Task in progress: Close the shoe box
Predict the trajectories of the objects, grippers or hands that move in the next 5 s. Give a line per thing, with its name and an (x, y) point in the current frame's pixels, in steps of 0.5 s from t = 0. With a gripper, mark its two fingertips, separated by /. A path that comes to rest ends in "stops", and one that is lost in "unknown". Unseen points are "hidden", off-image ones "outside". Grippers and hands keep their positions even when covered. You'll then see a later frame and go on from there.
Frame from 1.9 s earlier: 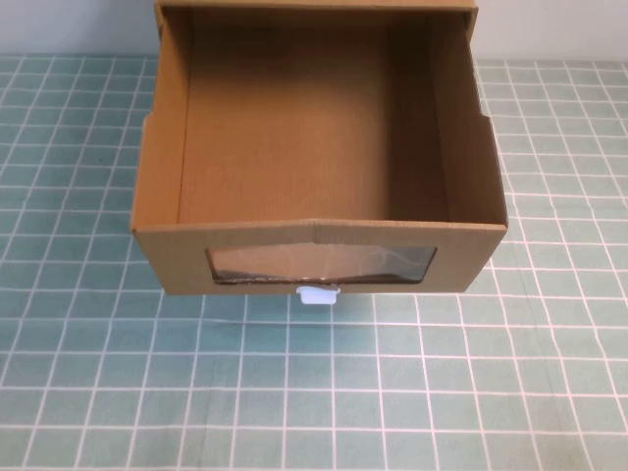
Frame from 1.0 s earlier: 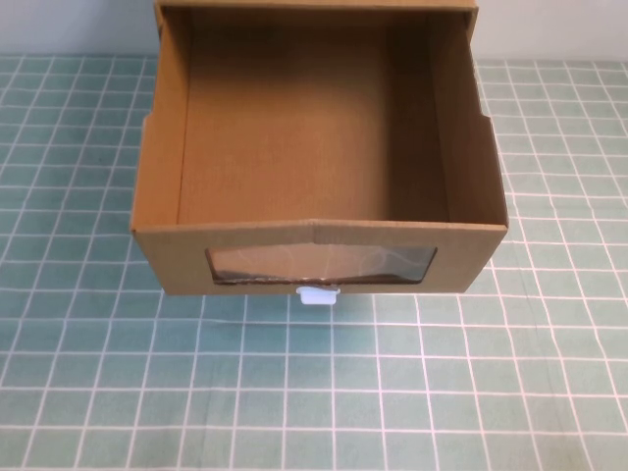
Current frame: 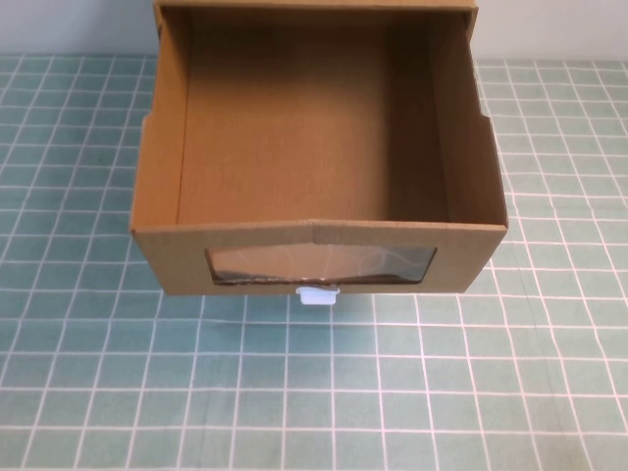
cardboard shoe box drawer with window: (318, 154) (318, 154) (318, 154) (318, 154) (318, 154) (318, 154) (318, 154) (318, 154) (316, 143) (314, 119) (314, 99)
robot's right gripper: outside outside outside outside outside outside (620, 338)/(620, 338) (380, 296)/(380, 296) (318, 218)/(319, 218) (329, 118)/(329, 118) (320, 88)/(320, 88)

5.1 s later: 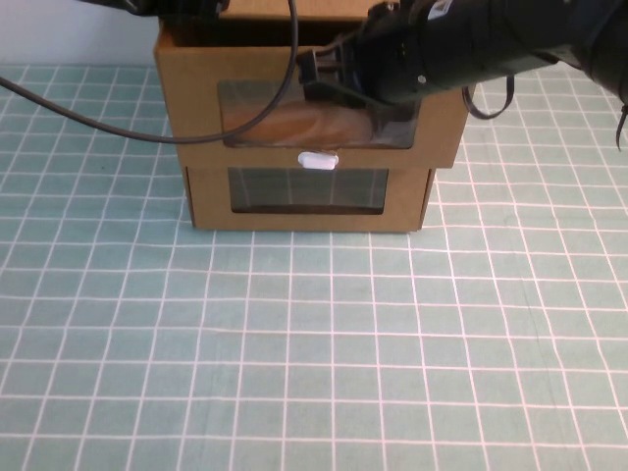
cardboard shoe box drawer with window: (314, 99) (312, 72) (314, 63) stops
robot's left gripper: outside outside outside outside (8, 39)/(8, 39) outside (1, 393)/(1, 393) (2, 394)/(2, 394) (2, 394)/(2, 394) (3, 394)/(3, 394) (7, 395)/(7, 395)
robot's right gripper: (315, 81)/(315, 81) (317, 39)/(317, 39) (315, 35)/(315, 35) outside outside outside outside outside outside outside outside

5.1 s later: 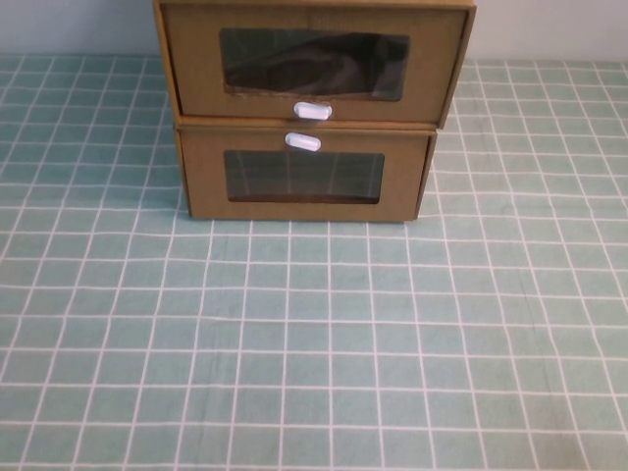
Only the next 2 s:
robot's left gripper: (2, 393)/(2, 393) outside outside stops

